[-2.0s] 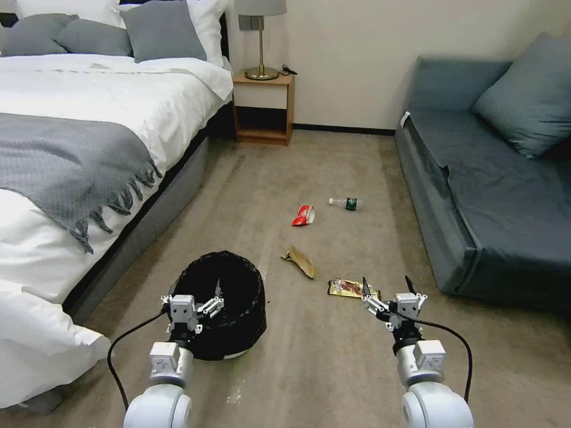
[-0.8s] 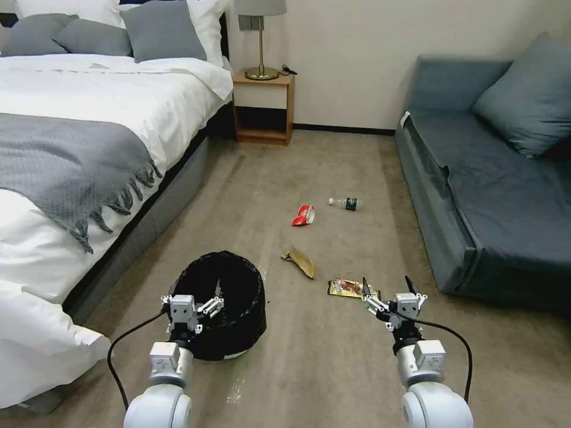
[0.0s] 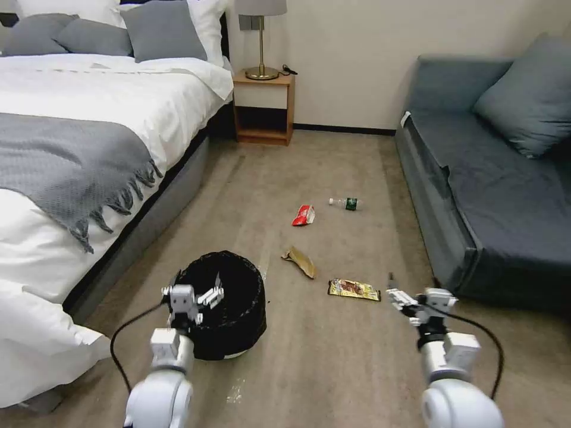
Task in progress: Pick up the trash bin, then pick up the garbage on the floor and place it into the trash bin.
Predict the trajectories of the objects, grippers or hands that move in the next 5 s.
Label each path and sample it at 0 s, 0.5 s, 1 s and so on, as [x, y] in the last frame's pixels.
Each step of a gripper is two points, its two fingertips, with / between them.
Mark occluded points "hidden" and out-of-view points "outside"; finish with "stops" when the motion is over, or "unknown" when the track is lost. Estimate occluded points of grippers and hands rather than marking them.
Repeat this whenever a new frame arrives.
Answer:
trash bin with black liner: [219, 305] [219, 305] [219, 305] [219, 305] [219, 305] [219, 305] [214, 306] [212, 307] [206, 304] [197, 300] [168, 294]
robot's left gripper: [180, 276]/[220, 276] [189, 228]/[226, 224] [184, 226]/[222, 222] [159, 237]/[197, 235] [143, 266]/[181, 263] [165, 285]/[199, 281] [162, 296]/[197, 291] [167, 301]/[189, 297] [177, 294]/[180, 294] [162, 289]/[164, 288] [130, 271]/[132, 271]
robot's right gripper: [434, 282]/[391, 277] [499, 300]/[449, 281] [475, 282]/[430, 269] [464, 282]/[420, 269] [461, 282]/[418, 270] [464, 282]/[419, 272] [456, 283]/[412, 273] [448, 283]/[405, 274] [442, 282]/[400, 273] [432, 277]/[392, 269] [427, 277]/[388, 268]

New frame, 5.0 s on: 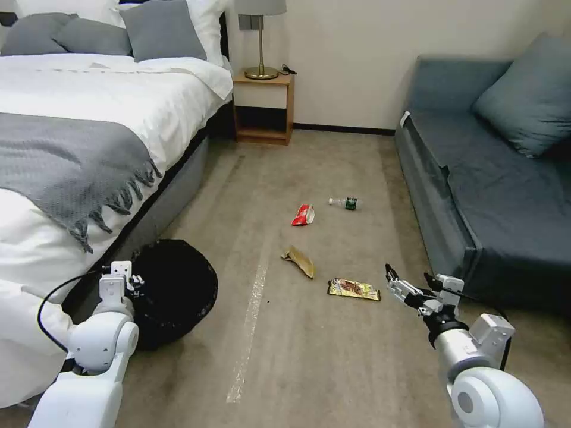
trash bin with black liner: [168, 294] [153, 275] [149, 275] [151, 275] [155, 275] [159, 276] [163, 276] [163, 277] [163, 277] [166, 274] [168, 272]
yellow snack wrapper: [354, 290] [354, 290] [354, 290] [354, 290] [355, 295] [357, 301] [358, 306] [360, 316] [361, 327] [365, 342] [368, 358]
crumpled brown paper bag: [300, 262] [300, 262] [300, 262] [300, 262] [300, 266] [301, 271] [301, 276] [301, 284] [300, 294] [301, 307] [302, 320]
robot's left gripper: [130, 271]/[132, 271] [117, 253]/[119, 253] [114, 251]/[116, 252] [116, 252]/[118, 252] [121, 250]/[123, 250] [122, 251]/[124, 251] [131, 253]/[133, 253] [131, 254]/[133, 255] [130, 255]/[132, 255] [133, 251]/[135, 252] [136, 250]/[138, 250]

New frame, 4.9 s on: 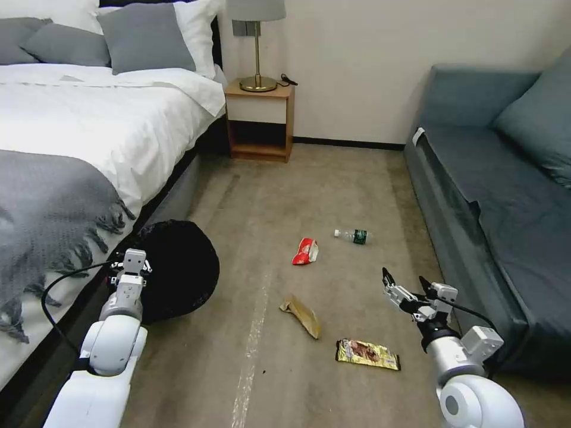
trash bin with black liner: [168, 271] [168, 274] [173, 275] [177, 275] [181, 276] [185, 276] [188, 275] stops
yellow snack wrapper: [368, 354] [371, 374] [376, 394] [377, 399] stops
crumpled brown paper bag: [302, 317] [302, 333] [305, 350] stops
robot's left gripper: [136, 249]/[138, 249] [134, 252]/[136, 252] [140, 252]/[142, 253] [141, 251]/[143, 251] [150, 252]/[152, 253] [156, 253]/[158, 253] [160, 254]/[162, 254] stops
robot's right gripper: [421, 281]/[385, 272] [418, 283]/[382, 276] [412, 289]/[375, 283] [388, 320]/[353, 326] [377, 364]/[346, 379] [383, 376]/[354, 392] [390, 382]/[361, 398] [395, 387]/[369, 401] [386, 392]/[375, 398] [382, 394]/[382, 394] [381, 392]/[381, 392]

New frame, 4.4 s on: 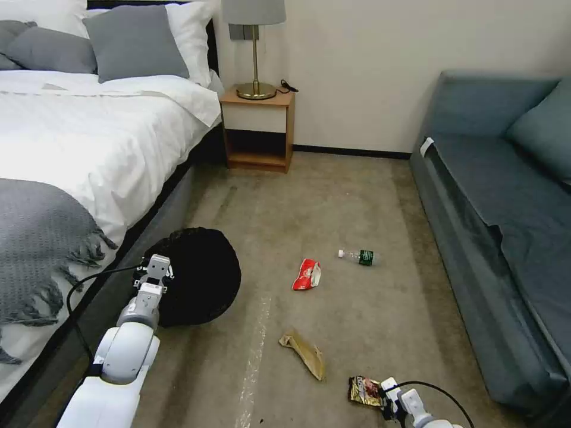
yellow snack wrapper: [381, 396] [381, 396] [381, 396] [380, 396] [380, 396] [380, 396] [380, 396] [380, 395] [380, 391] [379, 387] [390, 376]
robot's right gripper: [381, 394]/[381, 394] [381, 392]/[381, 392] [379, 390]/[379, 390] [390, 384]/[381, 393] [419, 384]/[401, 410] [418, 381]/[398, 410] [410, 389]/[390, 419] [414, 387]/[394, 415] [411, 387]/[397, 409] [407, 393]/[398, 406] [411, 395]/[410, 396]

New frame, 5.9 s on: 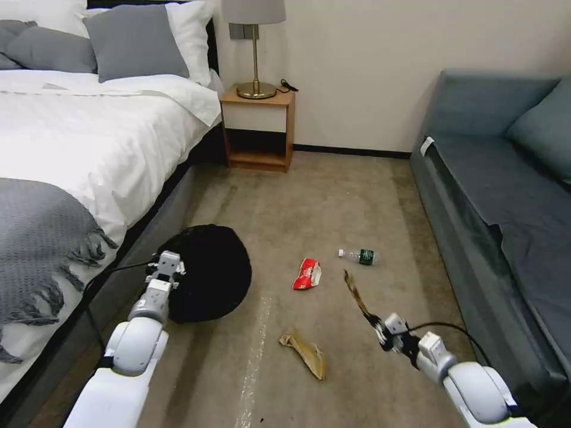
trash bin with black liner: [203, 273] [222, 272] [231, 268] [237, 269] [239, 271] [235, 274] [220, 280] stops
yellow snack wrapper: [359, 298] [306, 266] [253, 255] [240, 260] [245, 273] [248, 281] [234, 286] stops
robot's left gripper: [165, 251]/[167, 252] [195, 247]/[196, 247] [202, 243]/[203, 244] [209, 245]/[211, 245] [210, 247]/[211, 248] [205, 253]/[206, 253] [192, 256]/[194, 257] stops
robot's right gripper: [387, 342]/[386, 342] [321, 293]/[321, 293] [257, 276]/[257, 276] [243, 273]/[243, 273] [251, 273]/[243, 281] [281, 277]/[262, 298] [323, 298]/[303, 321] [324, 322]/[305, 346] [320, 339]/[303, 365] [322, 344]/[307, 368] [318, 352]/[312, 362]

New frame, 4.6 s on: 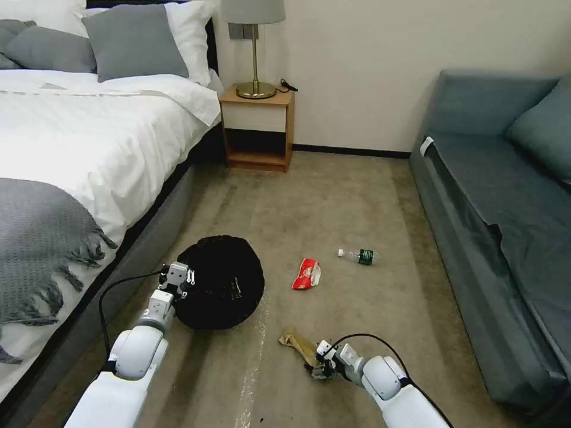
trash bin with black liner: [218, 282] [218, 283] [219, 285] [221, 286] [226, 285] [230, 285] [233, 287] [227, 289] [219, 290] stops
yellow snack wrapper: [232, 288] [233, 289] [234, 291] [236, 292] [241, 291] [243, 291] [246, 294] [242, 295] [235, 296] stops
crumpled brown paper bag: [305, 354] [310, 349] [313, 332] [306, 290] [265, 257] [244, 269] [232, 280] [229, 296] [223, 308] stops
robot's left gripper: [191, 258]/[192, 259] [191, 259]/[192, 260] [191, 260]/[193, 260] [194, 261]/[195, 262] [199, 260]/[200, 261] [202, 260]/[203, 261] [204, 264]/[205, 264] [199, 262]/[201, 263] [188, 267]/[190, 268] stops
robot's right gripper: [321, 346]/[308, 367] [318, 353]/[314, 360] [322, 347]/[322, 347] [318, 291]/[318, 291] [267, 268]/[267, 268] [234, 278]/[233, 278] [234, 292]/[234, 292] [243, 289]/[229, 297] [265, 276]/[236, 285] [298, 267]/[271, 270] [330, 271]/[304, 270]

